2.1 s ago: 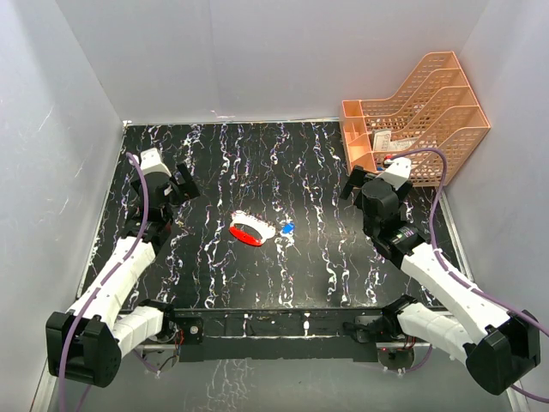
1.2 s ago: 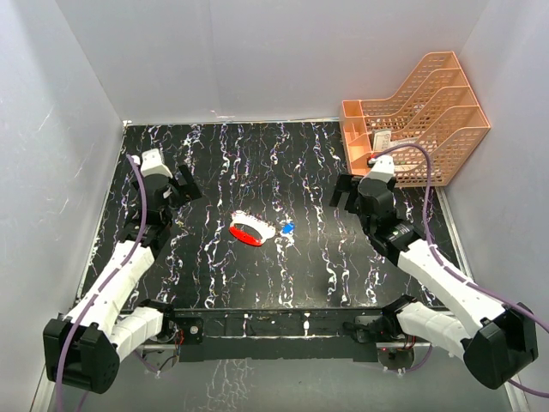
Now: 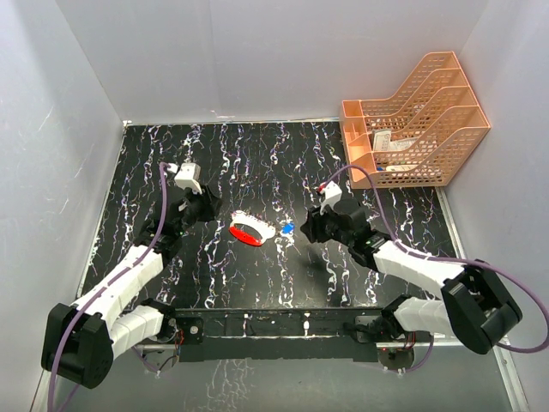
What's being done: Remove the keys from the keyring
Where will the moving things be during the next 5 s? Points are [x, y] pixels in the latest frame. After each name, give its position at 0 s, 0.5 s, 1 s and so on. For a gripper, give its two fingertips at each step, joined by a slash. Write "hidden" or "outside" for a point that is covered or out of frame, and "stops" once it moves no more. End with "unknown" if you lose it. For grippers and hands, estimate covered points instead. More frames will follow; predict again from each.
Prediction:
robot's left gripper: [216, 199]/[222, 200] [218, 202]/[226, 203] [214, 199]/[218, 199] [240, 216]/[245, 218] [254, 224]/[256, 224] [268, 240]/[270, 241] [275, 228]/[282, 234] [273, 227]/[280, 233] [274, 229]/[279, 234] [275, 230]/[278, 232] [272, 226]/[273, 227]
robot's right gripper: [301, 227]/[310, 223] [285, 235]/[294, 229] [280, 227]/[290, 221] [289, 199]/[314, 193] [309, 192]/[313, 191] [300, 195]/[329, 191] [306, 188]/[334, 184] stops

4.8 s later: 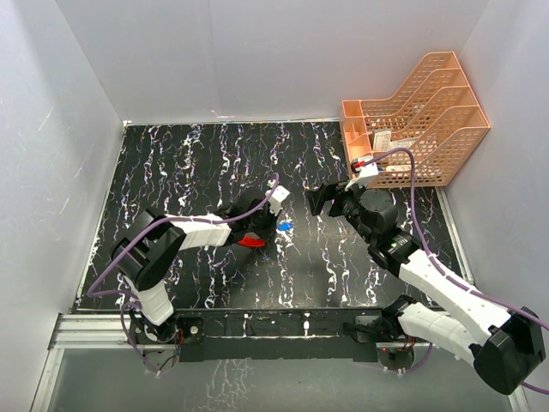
metal keyring holder with red handle: [252, 231] [245, 228] [243, 226] [248, 224] [257, 226] [257, 224] [257, 223] [257, 223] [257, 223] [264, 218] [269, 210]
blue-headed key: [285, 227] [270, 227] [266, 224] [266, 217] [267, 212] [266, 211] [265, 210] [268, 206] [269, 204] hidden hidden
robot's left gripper: [275, 227]/[276, 228] [267, 220]/[268, 221] [262, 217]/[263, 218] [263, 209]/[264, 210] [263, 205]/[264, 206] [263, 205]/[264, 206] [262, 201]/[263, 202] [263, 201]/[264, 202] [262, 201]/[263, 201] [262, 199]/[263, 200] [257, 192]/[267, 199]
robot's right gripper: [306, 190]/[334, 185] [306, 197]/[328, 191] [296, 223]/[309, 214] [277, 233]/[289, 223] [270, 217]/[282, 208] [267, 218]/[277, 210] [263, 215]/[274, 207] [262, 207]/[273, 200] [266, 204]/[271, 201] [269, 201]/[271, 200] [275, 194]/[277, 192]

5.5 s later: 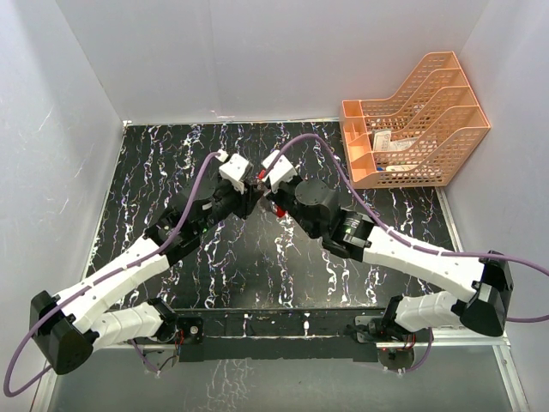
metal keyring holder with red handle: [274, 203] hidden hidden hidden hidden [283, 212] [284, 212] hidden [280, 205] [278, 204] hidden
robot's left gripper: [257, 186]/[263, 190] [247, 183]/[252, 186] [265, 192]/[269, 198] [275, 187]/[281, 198] [267, 178]/[275, 190] [259, 163]/[269, 173] [262, 160]/[272, 171] [272, 169]/[280, 181] [269, 172]/[277, 184] [278, 176]/[283, 185] [280, 178]/[285, 185]
robot's right gripper: [271, 177]/[273, 175] [288, 177]/[290, 175] stops

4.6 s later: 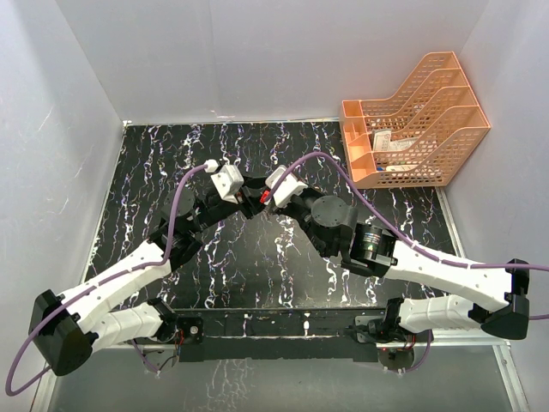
metal keyring holder with red handle: [277, 204] hidden [284, 204] [275, 206] [286, 229] [287, 223] [270, 213] hidden [281, 219] [287, 220] [268, 211]
robot's left gripper: [279, 177]/[284, 185] [277, 176]/[284, 187] [258, 164]/[268, 176] [244, 160]/[256, 171] [250, 164]/[261, 181] [258, 172]/[268, 187] [258, 178]/[267, 194] [264, 176]/[272, 191] [271, 181]/[276, 191] [277, 186]/[277, 187] [265, 174]/[266, 176]
robot's right gripper: [287, 177]/[289, 175] [287, 176]/[289, 174] [288, 177]/[290, 175] [282, 171]/[284, 168] [271, 199]/[272, 196] [275, 196]/[275, 193] [275, 193]/[276, 190] [275, 191]/[276, 188] [276, 190]/[277, 187] stops

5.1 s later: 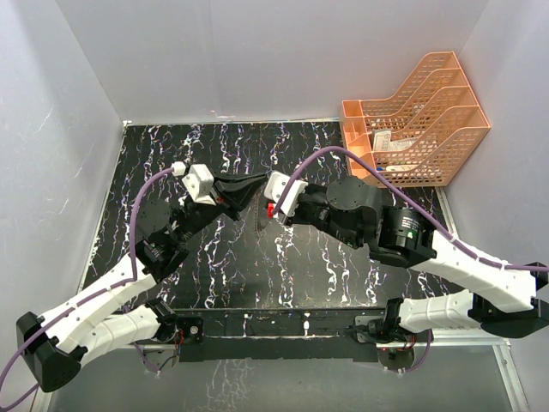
metal keyring holder with red handle: [265, 209] [264, 208] [267, 212] [270, 216] [270, 217] [275, 212] [276, 210] [271, 208] [269, 207] [269, 202] [261, 198]
robot's left gripper: [264, 173]/[265, 174] [267, 169]/[268, 171] [264, 173]/[267, 177] [263, 175]/[267, 181] [267, 173]/[274, 185] [276, 178]/[277, 180] [270, 173]/[271, 175] [268, 170]/[269, 171] [268, 169]/[269, 171] [266, 167]/[267, 168] [260, 164]/[261, 165]

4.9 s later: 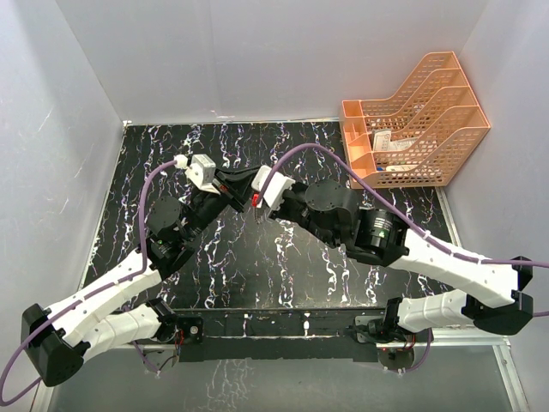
metal keyring holder with red handle: [262, 199] [257, 194] [256, 190] [255, 185] [254, 193] [293, 160] [281, 185] [266, 187] [270, 182] [277, 185] [268, 185]
blue-headed key: hidden hidden hidden hidden [260, 166] [267, 151] [271, 149] [271, 151] stops
robot's left gripper: [261, 165]/[262, 166] [254, 161]/[256, 162] [249, 158]/[251, 159] [245, 158]/[246, 158] [247, 162]/[249, 162] [257, 177]/[258, 178] [250, 174]/[252, 176] [250, 156]/[256, 162] [256, 154]/[267, 165] [261, 153]/[272, 164] [264, 153]/[272, 161]
robot's right gripper: [269, 186]/[271, 183] [267, 184]/[268, 181] [266, 182]/[267, 180] [264, 175]/[266, 172] [263, 166]/[264, 163] [269, 154]/[271, 152] [275, 152]/[277, 149] [274, 155]/[277, 153] stops

